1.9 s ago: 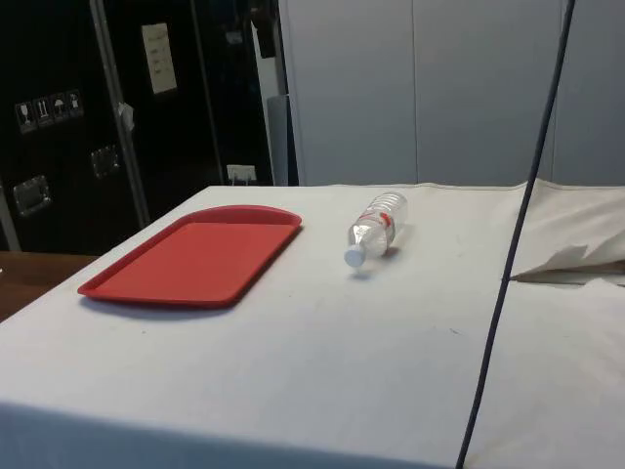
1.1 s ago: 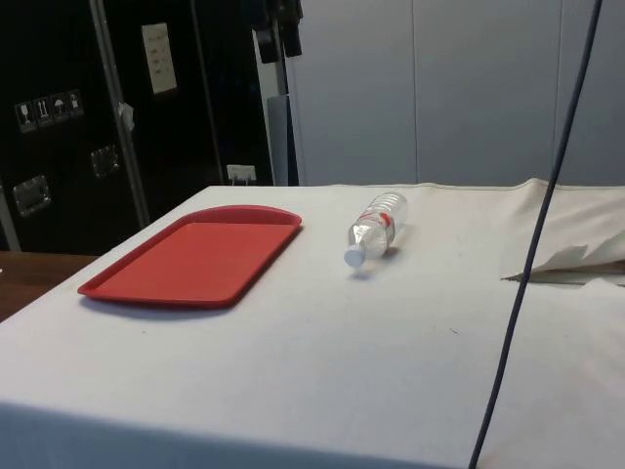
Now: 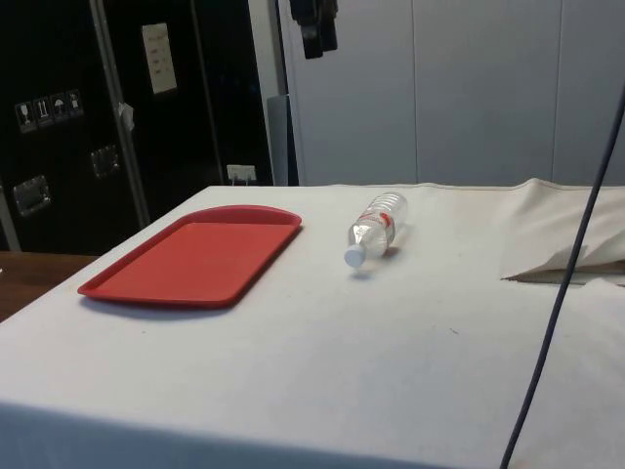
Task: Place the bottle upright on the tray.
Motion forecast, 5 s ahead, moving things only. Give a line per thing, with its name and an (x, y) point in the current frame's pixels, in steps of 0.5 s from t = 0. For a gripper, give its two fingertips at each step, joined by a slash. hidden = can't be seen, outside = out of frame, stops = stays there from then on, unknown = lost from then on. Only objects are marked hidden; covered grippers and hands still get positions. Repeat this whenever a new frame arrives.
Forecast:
black robot gripper: (313, 57)/(330, 49) (327, 64)/(336, 57) (338, 76)/(340, 67) (347, 95)/(344, 86) (358, 103)/(351, 95) (365, 107)/(353, 99) (371, 109)/(355, 103) (377, 115)/(357, 109) (379, 124)/(355, 117) (381, 134)/(352, 126) (383, 142)/(351, 134)

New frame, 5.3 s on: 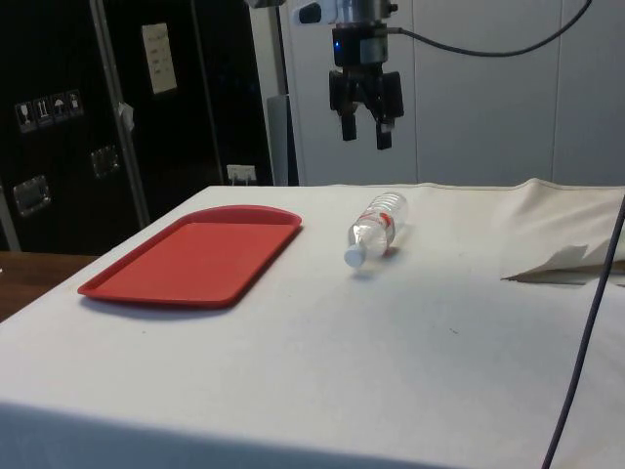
black robot gripper: (385, 148)/(350, 139) (386, 157)/(348, 148) (385, 165)/(344, 155) (386, 171)/(342, 162) (388, 175)/(341, 166) (390, 173)/(341, 165) (392, 175)/(340, 168) (393, 177)/(339, 172) (392, 179)/(337, 174) stops

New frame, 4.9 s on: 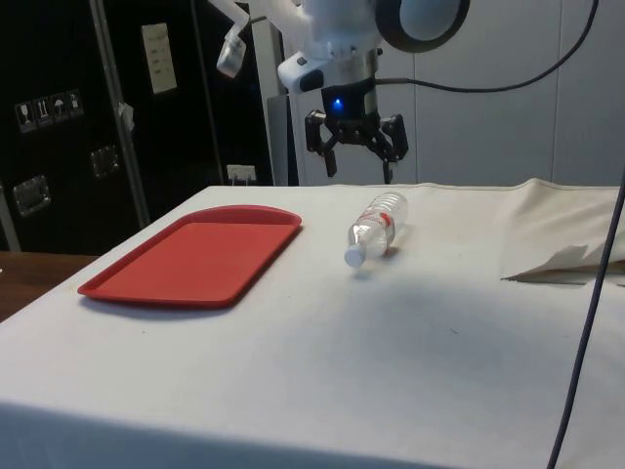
black robot gripper: (388, 182)/(332, 175) (389, 183)/(332, 176) (394, 188)/(337, 183) (398, 193)/(341, 191) (401, 196)/(345, 194) (401, 200)/(345, 198) (400, 206)/(345, 202) (400, 212)/(345, 208) (399, 218)/(344, 213) (399, 223)/(346, 217) (399, 226)/(346, 220)

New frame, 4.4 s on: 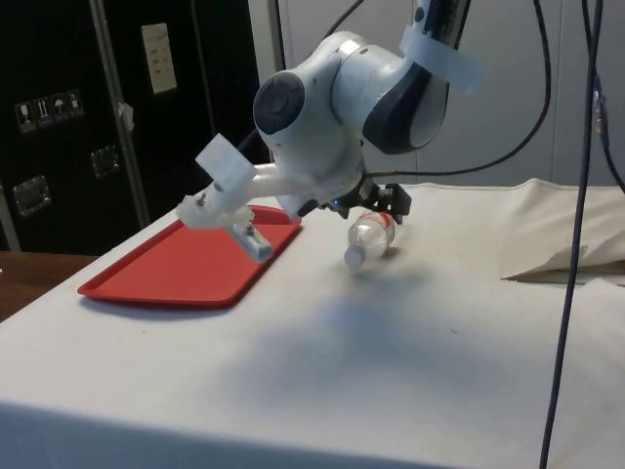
black robot gripper: (399, 223)/(346, 217) (399, 225)/(346, 219) (399, 228)/(346, 221) (401, 233)/(347, 226) (403, 230)/(349, 224) (402, 232)/(349, 226) (399, 236)/(348, 231) (399, 238)/(348, 233) (395, 238)/(352, 233) (391, 237)/(355, 233) (390, 235)/(355, 231)

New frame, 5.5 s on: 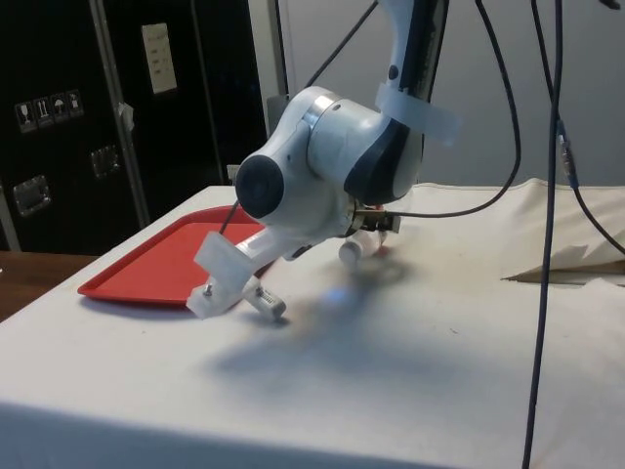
clear plastic water bottle: (372, 224) (371, 216) (368, 208) (366, 201) (363, 192) (359, 183) (357, 178) (355, 177) (354, 176) (351, 171) (346, 161)
black robot gripper: (389, 234)/(355, 230) (386, 226)/(352, 222) (383, 218)/(350, 214) (381, 210)/(347, 207) (377, 201)/(344, 197) (372, 193)/(340, 189) (369, 189)/(337, 184) (368, 188)/(336, 183) (366, 187)/(334, 182) (361, 183)/(331, 177) (355, 174)/(327, 168)

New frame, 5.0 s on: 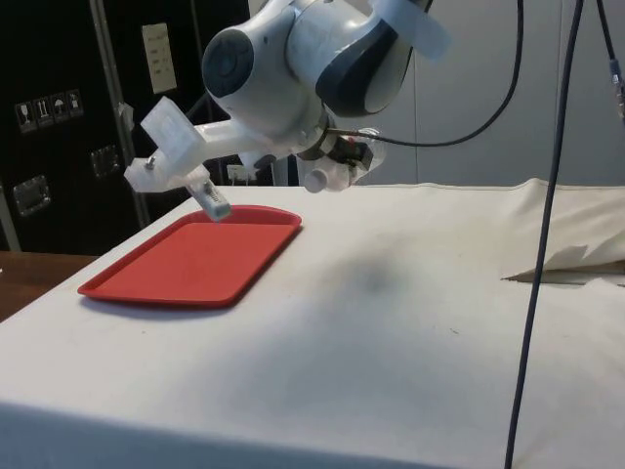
clear plastic water bottle: (346, 161) (342, 153) (337, 146) (332, 140) (326, 135) (321, 132) (315, 129) (310, 127) (305, 128) (299, 130) (293, 133)
black robot gripper: (355, 174)/(327, 168) (350, 167)/(323, 161) (345, 159)/(319, 153) (340, 153)/(314, 148) (334, 149)/(310, 143) (328, 146)/(305, 140) (322, 143)/(301, 137) (316, 141)/(296, 135) (310, 141)/(292, 135) (303, 143)/(287, 136) (296, 145)/(281, 137)

